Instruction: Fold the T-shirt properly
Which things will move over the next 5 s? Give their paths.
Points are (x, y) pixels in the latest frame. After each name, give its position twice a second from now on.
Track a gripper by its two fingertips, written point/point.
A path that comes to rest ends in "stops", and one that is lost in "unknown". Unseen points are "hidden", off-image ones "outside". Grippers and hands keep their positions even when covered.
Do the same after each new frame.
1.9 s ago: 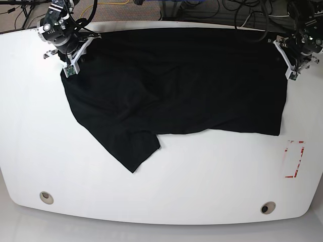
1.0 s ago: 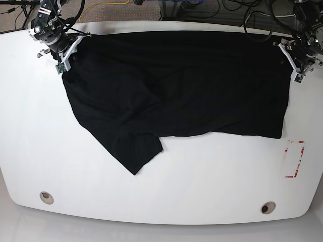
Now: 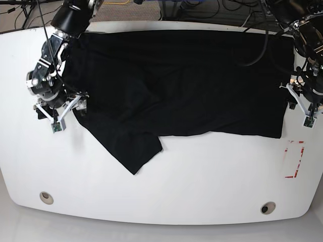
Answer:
black T-shirt: (173, 88) (173, 88) (173, 88) (173, 88) (173, 88) (173, 88) (173, 88) (172, 91) (172, 94) (172, 95) (172, 86)
robot's left gripper: (307, 116)/(291, 111) (310, 128)/(291, 124) (316, 130)/(299, 126) (309, 131)/(293, 129) (294, 138)/(277, 138) (286, 132)/(270, 133) (277, 133)/(269, 133) (268, 136)/(268, 136) (281, 145)/(280, 145) (288, 140)/(288, 140) (291, 123)/(290, 123)
robot's right gripper: (83, 117)/(60, 120) (95, 127)/(74, 128) (101, 124)/(82, 125) (92, 123)/(91, 123) (92, 123)/(91, 123) (92, 123)/(91, 123) (92, 123)/(91, 123) (89, 125)/(88, 125) (74, 137)/(73, 137) (67, 129)/(66, 129) (71, 104)/(70, 105)

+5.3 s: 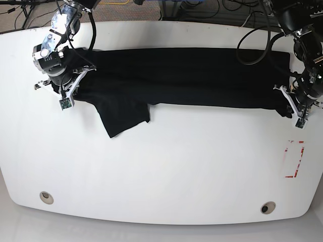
robot's left gripper: (289, 110)/(288, 110) (287, 92)/(282, 89) (291, 98)/(275, 90) (294, 109)/(277, 101) (301, 110)/(284, 103) (301, 110)/(284, 103) (300, 110)/(283, 103) (298, 105)/(282, 99) (297, 103)/(281, 97) (297, 103)/(281, 97) (291, 98)/(274, 93)
robot's right gripper: (73, 93)/(72, 93) (77, 80)/(72, 82) (85, 91)/(59, 97) (104, 119)/(79, 122) (124, 121)/(102, 123) (120, 121)/(119, 121) (114, 127)/(114, 127) (123, 106)/(123, 106) (153, 73)/(152, 73) (157, 58)/(141, 75) (118, 72)/(108, 77)

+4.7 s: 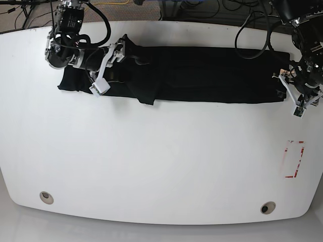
black T-shirt: (173, 74) (173, 74) (173, 74) (173, 88) (172, 94) (170, 93) (170, 93) (170, 93) (170, 91) (161, 93) (142, 94)
robot's left gripper: (295, 105)/(278, 99) (285, 92)/(269, 89) (269, 89)/(264, 88) (270, 101)/(266, 100) (276, 103)/(267, 101) (299, 110)/(283, 109) (291, 96)/(279, 97) (274, 98)/(266, 97) (270, 98)/(268, 97) (239, 107)/(237, 106) (193, 115)/(192, 113)
robot's right gripper: (145, 64)/(128, 79) (113, 74)/(113, 74) (113, 77)/(111, 78) (108, 91)/(106, 91) (102, 97)/(101, 97) stops

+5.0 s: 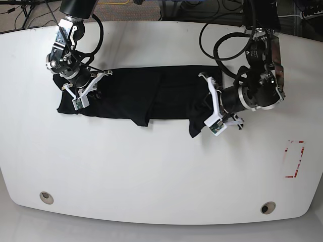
robot's left gripper: (193, 115)/(192, 113) (182, 113)/(178, 108) (169, 123)/(157, 108) (183, 126)/(171, 111) (197, 117)/(186, 104) (186, 92)/(179, 81) (175, 110)/(169, 96) (211, 104)/(204, 97) (215, 94)/(211, 89) (211, 93)/(207, 89) (212, 93)/(207, 89)
robot's right gripper: (101, 97)/(100, 98) (101, 97)/(100, 98) (101, 97)/(100, 98) (104, 97)/(103, 98) (106, 98)/(105, 98) (107, 98)/(105, 98) (107, 97)/(105, 98) (107, 98)/(105, 98) (107, 98)/(105, 98) (115, 98)/(114, 99) (117, 98)/(115, 99)

